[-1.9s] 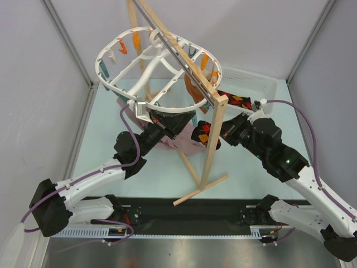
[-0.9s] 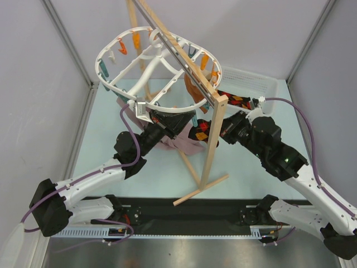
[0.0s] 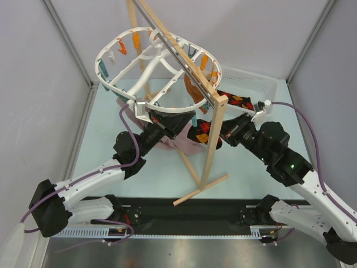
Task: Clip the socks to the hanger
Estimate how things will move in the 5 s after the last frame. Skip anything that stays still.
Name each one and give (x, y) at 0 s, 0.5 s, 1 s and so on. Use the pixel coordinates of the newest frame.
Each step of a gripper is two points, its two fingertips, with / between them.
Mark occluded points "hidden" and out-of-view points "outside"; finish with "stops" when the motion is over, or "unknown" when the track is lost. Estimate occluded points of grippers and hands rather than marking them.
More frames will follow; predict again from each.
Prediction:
argyle sock: (205, 134) (204, 134) (203, 133) (204, 135) (206, 137) (230, 124) (253, 97) (251, 100) stops
white round clip hanger: (158, 70) (158, 70) (158, 70) (161, 68) (165, 66) stops
brown socks: (197, 90) (197, 90) (197, 90) (201, 84) (206, 74) (207, 71) (207, 71) (202, 76) (202, 76) (204, 75) (206, 71)
robot's left gripper: (193, 111)/(193, 111) (193, 111)/(193, 111) (193, 111)/(193, 111) (192, 115)/(194, 116) (188, 119)/(194, 121) (189, 121)/(196, 127) (191, 129)/(198, 135) (183, 132)/(190, 138) (180, 136)/(185, 141) (178, 136)/(183, 142) (182, 136)/(187, 141)
robot's right gripper: (210, 123)/(210, 123) (212, 125)/(212, 125) (209, 124)/(209, 124) (208, 123)/(208, 123) (208, 126)/(208, 126) (233, 127)/(233, 127) (269, 82)/(269, 82) (250, 81)/(260, 88) (219, 106)/(224, 104) (198, 125)/(205, 115) (197, 123)/(205, 112)

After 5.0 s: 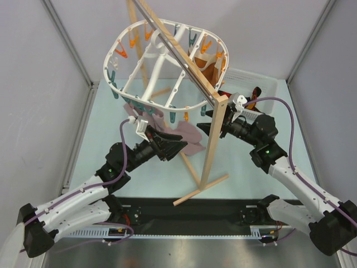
white round clip hanger: (166, 66) (166, 66) (166, 66) (165, 66) (167, 65) (182, 62) (182, 61) (174, 62) stops
wooden stand: (178, 95) (178, 95) (179, 95) (179, 95) (181, 95) (187, 92) stops
brown socks: (206, 71) (206, 71) (206, 72) (207, 74) (211, 75) (225, 69) (226, 72) (219, 79) (216, 83) (216, 83) (217, 80)
pink socks: (165, 130) (165, 130) (165, 130) (165, 130) (166, 129) (173, 125) stops
robot's left gripper: (182, 136)/(187, 141) (183, 136)/(188, 140) (184, 134)/(188, 139) (189, 131)/(191, 137) (190, 119)/(194, 128) (197, 114)/(203, 122) (196, 114)/(201, 121) (201, 113)/(203, 115) (200, 112)/(201, 112) stops
robot's right gripper: (197, 123)/(205, 112) (197, 119)/(202, 108) (197, 116)/(199, 111) (198, 118)/(200, 114) (200, 124)/(201, 121) (201, 125)/(201, 123) (202, 128)/(202, 126) (200, 126)/(201, 125) (201, 129)/(203, 124) (197, 122)/(199, 118) (196, 121)/(196, 120)

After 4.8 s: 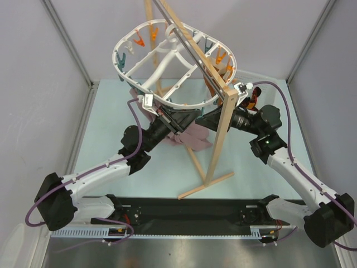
white round clip hanger: (174, 64) (176, 61) (176, 57) (176, 56) (176, 55) (176, 55) (179, 53) stops
brown socks: (218, 82) (215, 77) (219, 69) (218, 71) (217, 73) (217, 74) (221, 73) (216, 75) stops
robot's left gripper: (200, 111)/(200, 111) (189, 116)/(194, 117) (190, 116)/(199, 115) (194, 114)/(207, 112) (195, 112)/(207, 110) (203, 109)/(203, 109) stops
robot's right gripper: (196, 120)/(196, 119) (197, 121)/(197, 121) (200, 119)/(201, 118) (200, 119)/(201, 118) (201, 119)/(201, 119) (198, 122)/(204, 117) (237, 109)/(252, 107) (248, 99)/(260, 104) (245, 80)/(253, 80) (226, 97)/(236, 93) (232, 102)/(241, 99)

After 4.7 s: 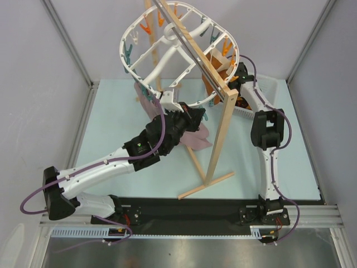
argyle sock: (250, 100) (250, 100) (249, 92) (249, 100) (237, 139) (216, 155) (210, 149) (213, 144) stops
brown socks: (217, 75) (217, 75) (219, 75) (220, 78) (222, 78) (225, 78) stops
robot's left gripper: (203, 109)/(203, 109) (203, 110)/(203, 110) (202, 111)/(202, 111) (200, 111)/(200, 111) (198, 112)/(198, 112) (197, 112)/(197, 112) stops
robot's right gripper: (226, 100)/(235, 97) (239, 104)/(239, 104) (248, 76)/(248, 76) (252, 81)/(252, 81) (229, 124)/(229, 124) (206, 136)/(206, 136) (204, 131)/(204, 131) (205, 125)/(205, 125) (207, 126)/(207, 126) (206, 125)/(206, 125) (204, 124)/(204, 124)

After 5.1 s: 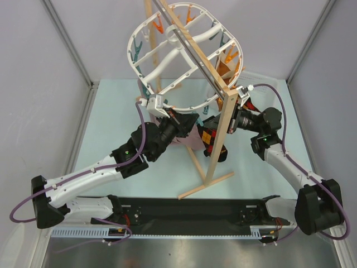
argyle sock: (212, 142) (212, 141) (210, 141) (206, 140) (205, 135) (202, 134) (204, 131) (210, 127) (205, 129) (205, 133) (183, 139)
white round clip hanger: (185, 57) (185, 57) (184, 58) (182, 62) (182, 61) (181, 60) (179, 60) (178, 59) (178, 60) (179, 60) (184, 64)
brown socks: (226, 79) (226, 79) (226, 79) (225, 78) (225, 76) (221, 76) (216, 75) (215, 74) (214, 75) (215, 81) (213, 103)
robot's left gripper: (197, 114)/(197, 114) (197, 114)/(197, 114) (193, 115)/(197, 114) (189, 120)/(200, 118) (181, 124)/(190, 124) (174, 136)/(182, 140) (199, 149)/(207, 154) (199, 148)/(207, 152) (186, 150)/(194, 154) (180, 150)/(188, 154) (165, 152)/(173, 155)
robot's right gripper: (204, 123)/(204, 123) (204, 121)/(204, 121) (201, 121)/(201, 121) (199, 120)/(199, 120) (203, 119)/(205, 117) (228, 112)/(237, 110) (237, 90)/(248, 90) (227, 86)/(239, 83) (222, 80)/(230, 78) (221, 87)/(221, 87) (211, 110)/(211, 110)

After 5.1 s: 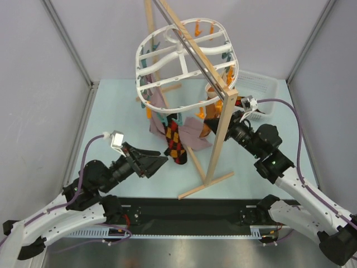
argyle sock: (175, 141) (129, 119) (141, 121) (141, 125) (143, 124) (144, 124) (151, 132) (149, 134) (148, 136) (147, 127) (153, 125)
white round clip hanger: (186, 66) (183, 67) (182, 66) (182, 66) (182, 66) (183, 66) (184, 67) (183, 67) (183, 66) (183, 62) (182, 59)
brown socks: (213, 111) (205, 123) (207, 122) (208, 122) (209, 121) (212, 117) (207, 117) (207, 117) (206, 118) (206, 115) (210, 113)
pink socks: (174, 120) (169, 101) (167, 102) (167, 102) (169, 102) (170, 104) (170, 104) (170, 104) (170, 104) (168, 101) (168, 98)
robot's left gripper: (161, 152)/(168, 156) (168, 145)/(173, 150) (169, 121)/(179, 127) (180, 119)/(192, 124) (184, 116)/(188, 117) (191, 117)/(193, 118) (194, 118)/(196, 119) (195, 118)/(197, 119) (195, 118)/(197, 118) (181, 124)/(190, 122) (184, 119)/(193, 114)
robot's right gripper: (206, 120)/(206, 120) (194, 136)/(194, 136) (196, 135)/(196, 135) (196, 134)/(197, 134) (197, 136)/(199, 135) (212, 127)/(220, 124) (205, 131)/(207, 127) (202, 127)/(202, 124) (197, 126)/(197, 126) (195, 127)/(195, 127) (198, 123)/(199, 123)

